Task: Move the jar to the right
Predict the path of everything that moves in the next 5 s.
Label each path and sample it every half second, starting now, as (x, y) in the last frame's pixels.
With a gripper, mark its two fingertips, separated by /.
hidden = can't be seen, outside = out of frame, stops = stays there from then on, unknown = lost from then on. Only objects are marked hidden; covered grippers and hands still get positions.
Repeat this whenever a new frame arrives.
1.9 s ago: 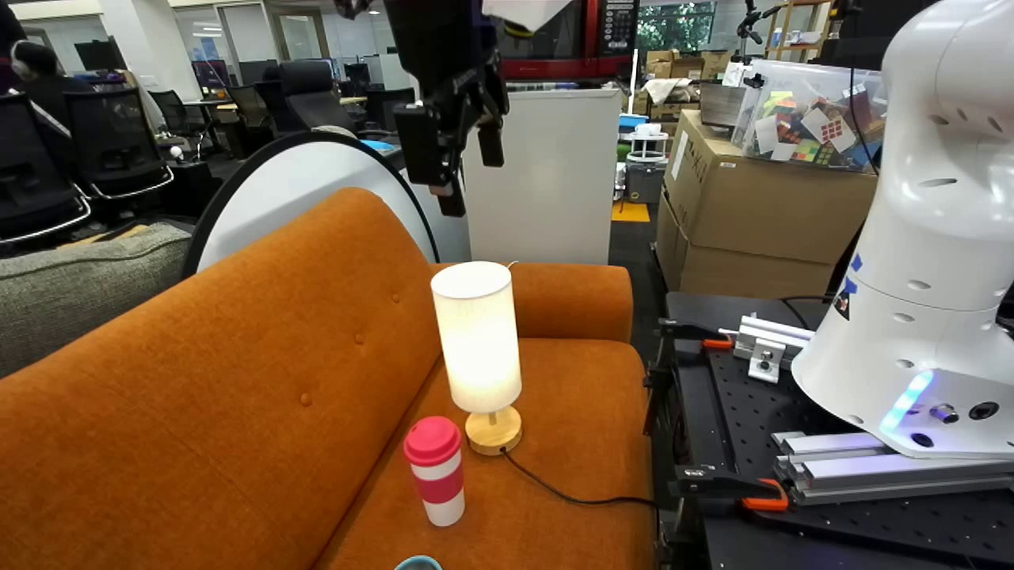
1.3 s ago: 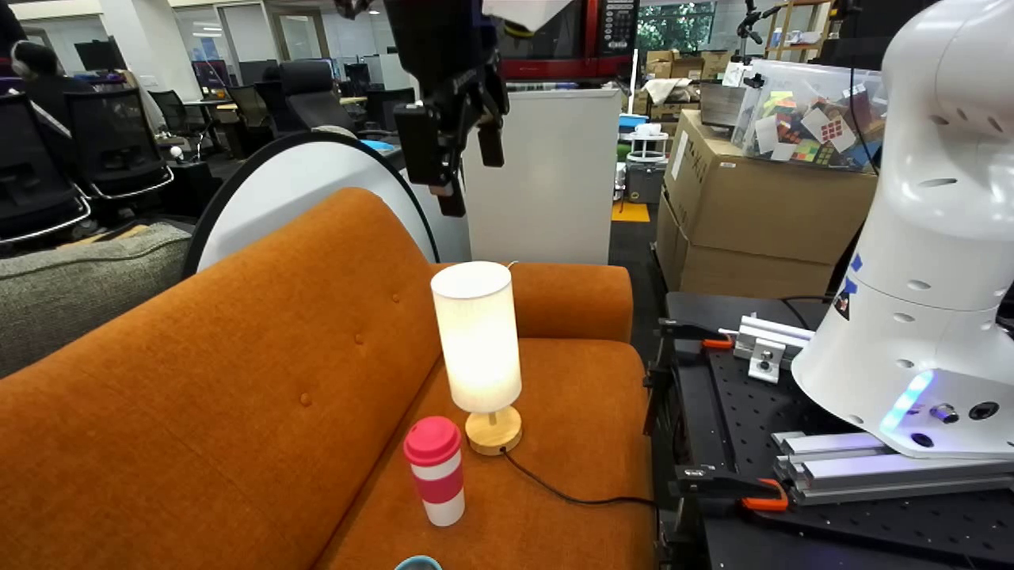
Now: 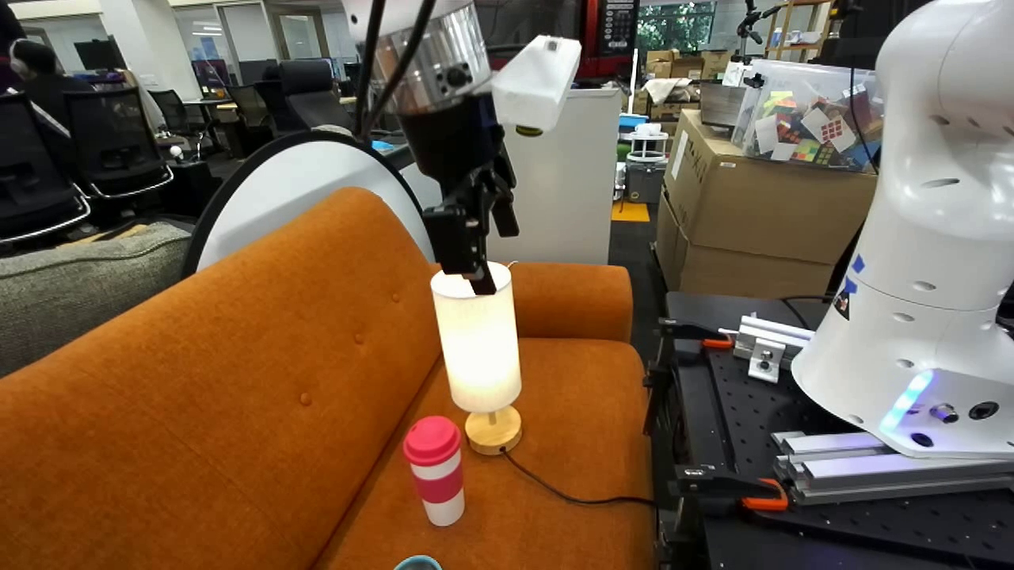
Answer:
gripper: (504, 236)/(484, 288) (510, 253)/(495, 307) (505, 262)/(494, 317) (486, 302)/(487, 360) (485, 303)/(486, 361) (474, 330)/(486, 394) (468, 377)/(497, 440) (466, 380)/(496, 444) (470, 436)/(506, 499) (490, 474)/(529, 532) (487, 473)/(526, 532)

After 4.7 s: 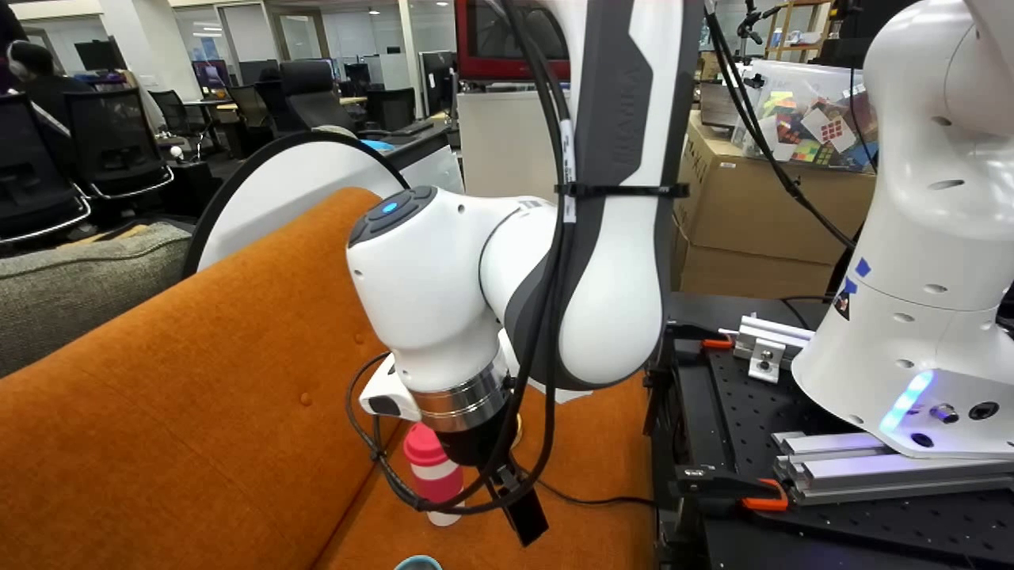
gripper: (487, 473)/(526, 532) (494, 475)/(533, 533) (482, 499)/(518, 550) (479, 514)/(515, 565) (470, 543)/outside (473, 564)/outside (465, 561)/outside (471, 566)/outside outside outside outside

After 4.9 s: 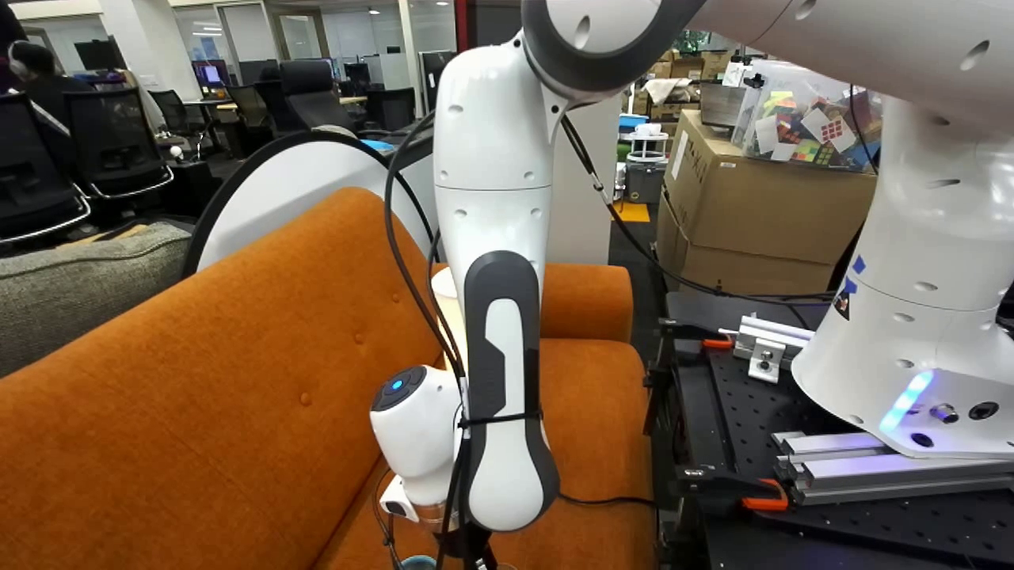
glass jar with dark label: hidden (485, 568) (491, 552) (497, 533) (502, 518) stops
gripper: outside (484, 561)/(485, 567) (494, 525)/(493, 531) (510, 496)/(508, 502) (515, 484)/(513, 488) (515, 486)/(512, 490) (515, 489)/(510, 496) (514, 477)/(492, 504) (507, 451)/(475, 488) (509, 448)/(477, 490) (509, 450)/(480, 499)

